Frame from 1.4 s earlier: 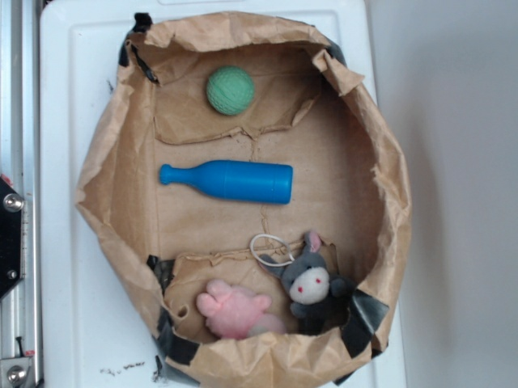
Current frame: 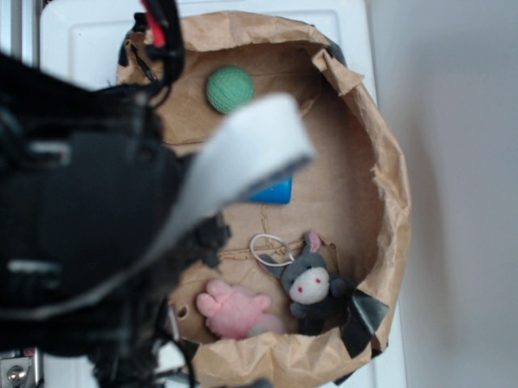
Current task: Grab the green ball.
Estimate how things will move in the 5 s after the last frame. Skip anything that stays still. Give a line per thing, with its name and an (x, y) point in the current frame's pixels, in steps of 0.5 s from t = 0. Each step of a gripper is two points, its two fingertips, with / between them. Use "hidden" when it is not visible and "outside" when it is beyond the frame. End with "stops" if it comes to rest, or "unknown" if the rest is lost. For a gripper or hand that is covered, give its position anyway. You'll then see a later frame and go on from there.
robot's right gripper: (170, 179)/(201, 312) (156, 137)/(224, 242) (132, 123)/(211, 219) (197, 133)/(286, 188) (223, 96)/(317, 129) (212, 79)/(308, 95) (212, 79)/(309, 96) (221, 104)/(305, 119) (234, 91)/(310, 104) (211, 83)/(284, 97) (209, 58)/(282, 61)

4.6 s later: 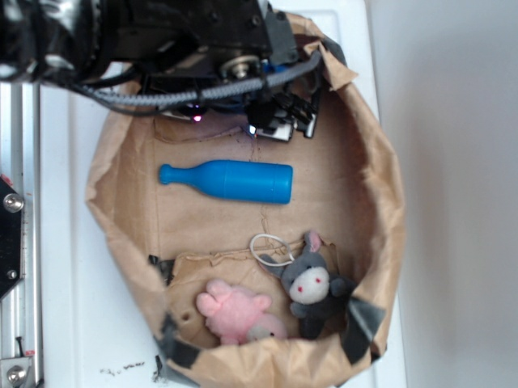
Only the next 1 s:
robot's right gripper: (208, 78)/(282, 89) (208, 55)/(280, 57) (199, 59)/(261, 59)

